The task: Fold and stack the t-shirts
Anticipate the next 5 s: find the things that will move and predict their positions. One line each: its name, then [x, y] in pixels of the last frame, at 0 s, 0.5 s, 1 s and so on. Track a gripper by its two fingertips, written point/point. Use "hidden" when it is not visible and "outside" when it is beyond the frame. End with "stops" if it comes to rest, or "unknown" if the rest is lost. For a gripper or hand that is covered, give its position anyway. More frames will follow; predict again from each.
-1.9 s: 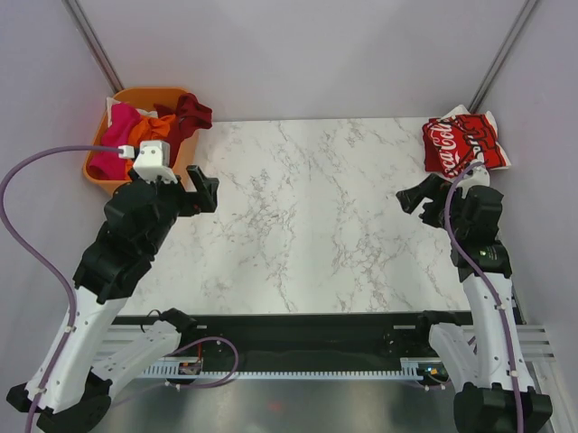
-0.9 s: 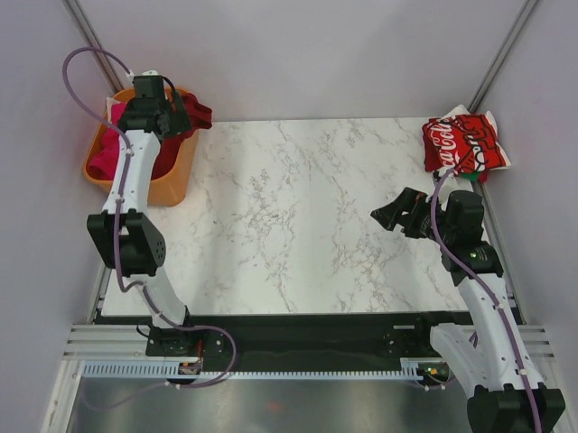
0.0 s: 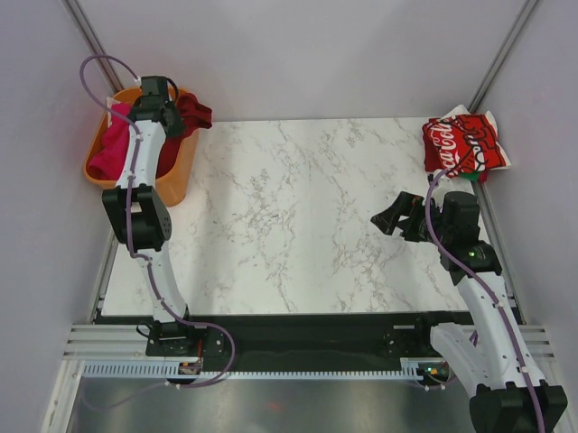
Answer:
dark red t-shirt: [179, 132] [177, 124] [225, 146] [261, 172] [276, 181] [314, 200] stops
orange laundry basket with clothes: [142, 146] [142, 146] [142, 146] [143, 147] [149, 148] stops
robot's left gripper: [176, 134]/[177, 133] [178, 98]/[178, 98] [310, 96]/[310, 96] [349, 187]/[349, 187] [369, 190]/[369, 190] [375, 209]/[396, 212] [285, 155]/[312, 153] [235, 212]/[264, 213] [224, 223]/[254, 224] stops
robot's right gripper: [373, 218]/[396, 223] [373, 218]/[396, 223] [385, 215]/[413, 221] [390, 221]/[418, 229] [381, 231]/[406, 238] [378, 225]/[401, 231] [337, 247]/[360, 252] [325, 231]/[346, 235] [350, 210]/[350, 210] [372, 215]/[402, 222] [322, 235]/[344, 240]

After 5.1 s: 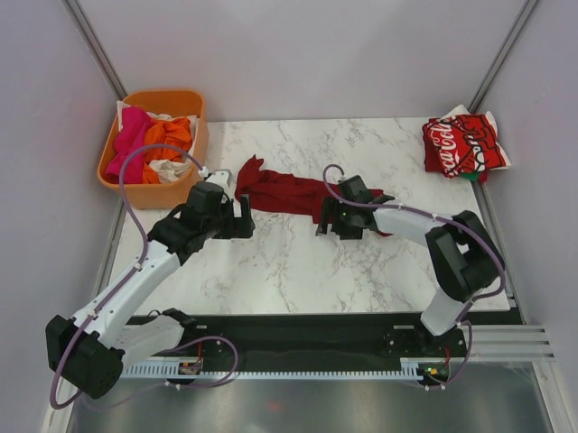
dark red t-shirt: [312, 197] [312, 197] [317, 203] [330, 220] [330, 231] stops
robot's left gripper: [223, 224]/[253, 225] [222, 222]/[251, 223] [222, 222]/[251, 223] [217, 221]/[248, 220] [238, 226]/[265, 227] [242, 226]/[267, 225] [246, 222]/[265, 220] [247, 223]/[267, 221] [250, 230]/[263, 228] [247, 222]/[265, 219] [249, 225]/[264, 223]
robot's right gripper: [318, 233]/[340, 237] [307, 216]/[329, 216] [325, 216]/[325, 216] [367, 227]/[367, 227] [366, 284]/[366, 284] stops

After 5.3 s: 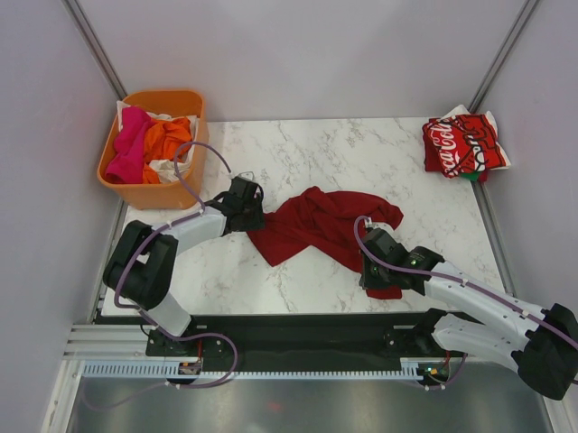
dark red t-shirt: [327, 233] [327, 233] [319, 227] [334, 241] [335, 257] [318, 231] [321, 220] [323, 220] [321, 221] [314, 224] [309, 226]
robot's left gripper: [253, 225]/[264, 223] [259, 224]/[259, 224] [253, 199]/[253, 199] [217, 192]/[217, 192] [171, 199]/[171, 199] [224, 139]/[224, 139] [204, 137]/[229, 134] [224, 228]/[245, 221] [234, 246]/[253, 238] [212, 254]/[227, 241] [214, 252]/[228, 240]
robot's right gripper: [362, 283]/[362, 283] [362, 283]/[362, 283] [357, 254]/[357, 254] [403, 215]/[403, 215] [457, 180]/[457, 180] [371, 110]/[384, 110] [380, 131]/[405, 140] [345, 136]/[368, 137] [344, 163]/[363, 163] [342, 172]/[359, 171] [336, 175]/[347, 174]

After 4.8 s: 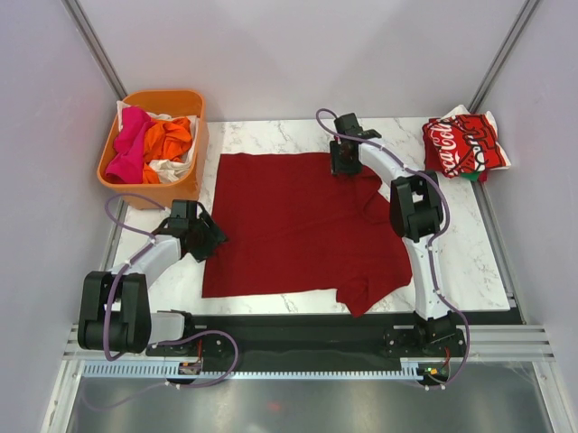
dark red t-shirt: [309, 226] [309, 226] [310, 226] [312, 223] [315, 221] stops
robot's left gripper: [214, 252]/[228, 240] [214, 252]/[228, 240] [214, 252]/[227, 240] [215, 251]/[228, 240] [216, 251]/[229, 240] [216, 251]/[229, 240] [217, 250]/[233, 237] [220, 242]/[236, 231] [214, 241]/[233, 232] stops
robot's right gripper: [337, 175]/[350, 174] [345, 174]/[347, 174] [356, 169]/[356, 169] [380, 134]/[380, 134] [385, 121]/[385, 121] [376, 108]/[401, 110] [385, 87]/[414, 90] [360, 198]/[388, 207] [361, 294]/[381, 302] [361, 303]/[366, 305] [373, 300]/[383, 304]

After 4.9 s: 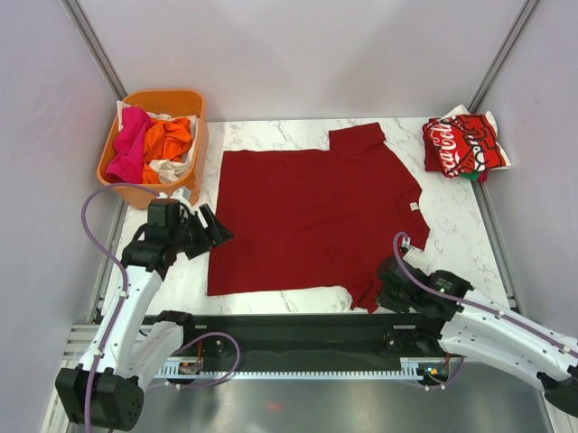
dark red t-shirt: [320, 218] [320, 220] [320, 220] [320, 220] [320, 219] [320, 219] [320, 219] [320, 216] [319, 211] [321, 207] [321, 199]
robot's left gripper: [213, 245]/[232, 235] [217, 252]/[235, 241] [219, 257]/[236, 245] [222, 266]/[238, 255] [218, 289]/[239, 274] [204, 294]/[228, 279] [213, 290]/[223, 283] [224, 276]/[224, 276] [224, 261]/[224, 261] [224, 228]/[224, 228] [225, 204]/[225, 204]
robot's right gripper: [375, 302]/[375, 302] [362, 304]/[388, 313] [367, 322]/[384, 326] [374, 316]/[374, 316] [376, 305]/[376, 305] [378, 300]/[378, 300] [378, 297]/[378, 297] [387, 278]/[387, 278] [395, 256]/[395, 256] [382, 237]/[382, 237] [375, 213]/[375, 213]

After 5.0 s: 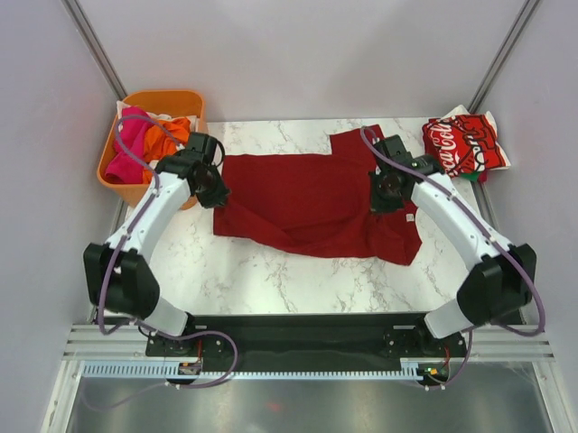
dark red t-shirt: [321, 199] [321, 194] [321, 191] [321, 191] [321, 191] [321, 192] [322, 192] [324, 198] [322, 210] [324, 219] [324, 219]
robot's left gripper: [225, 203]/[225, 203] [231, 193]/[231, 193] [219, 192]/[237, 186] [204, 221]/[226, 212] [212, 237]/[231, 228] [220, 229]/[221, 229] [222, 228]/[222, 228] [221, 236]/[221, 236] [218, 255]/[221, 254] [210, 252]/[233, 239] [212, 240]/[235, 232]
robot's right gripper: [375, 212]/[375, 212] [377, 173]/[377, 173] [363, 170]/[390, 172] [391, 200]/[420, 212] [383, 221]/[408, 234] [393, 225]/[418, 239] [400, 238]/[419, 249] [422, 234]/[422, 234] [425, 237]/[428, 240] [395, 206]/[414, 218] [357, 214]/[370, 220]

